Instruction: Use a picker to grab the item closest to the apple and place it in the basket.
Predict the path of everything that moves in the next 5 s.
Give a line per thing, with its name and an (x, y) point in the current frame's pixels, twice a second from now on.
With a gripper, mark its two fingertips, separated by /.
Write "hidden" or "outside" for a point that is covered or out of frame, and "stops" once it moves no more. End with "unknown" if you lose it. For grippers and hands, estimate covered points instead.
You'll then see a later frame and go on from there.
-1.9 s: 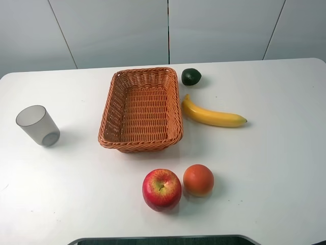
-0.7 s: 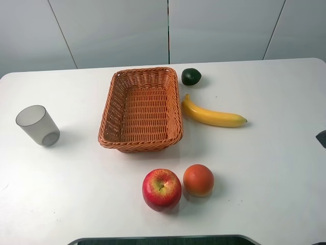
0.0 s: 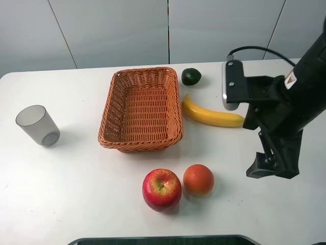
round orange peach: (198, 180) (198, 180) (198, 180) (198, 180) (198, 180) (198, 180) (198, 180) (198, 180) (199, 180) (201, 174) (182, 131)
black robot gripper: (248, 175)/(244, 127) (213, 186)/(207, 140) (206, 198)/(202, 154) (201, 200)/(198, 157) (199, 201)/(196, 160) (196, 203)/(194, 162) (193, 202)/(192, 164) (193, 198)/(193, 166) (194, 196)/(194, 166) (196, 191)/(196, 160) (170, 144)/(188, 121)

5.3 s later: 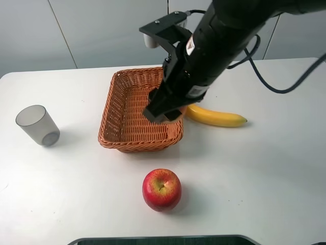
round orange peach: (171, 107) (160, 98) (148, 88) (148, 94) (149, 102) (147, 105) stops
black robot gripper: (155, 118)/(183, 100) (145, 107)/(172, 93) (135, 96)/(161, 85) (136, 101)/(161, 91) (135, 108)/(168, 95) (131, 95)/(177, 79) (178, 76)/(221, 71) (253, 70)/(288, 72) (294, 68)/(325, 72) outside outside

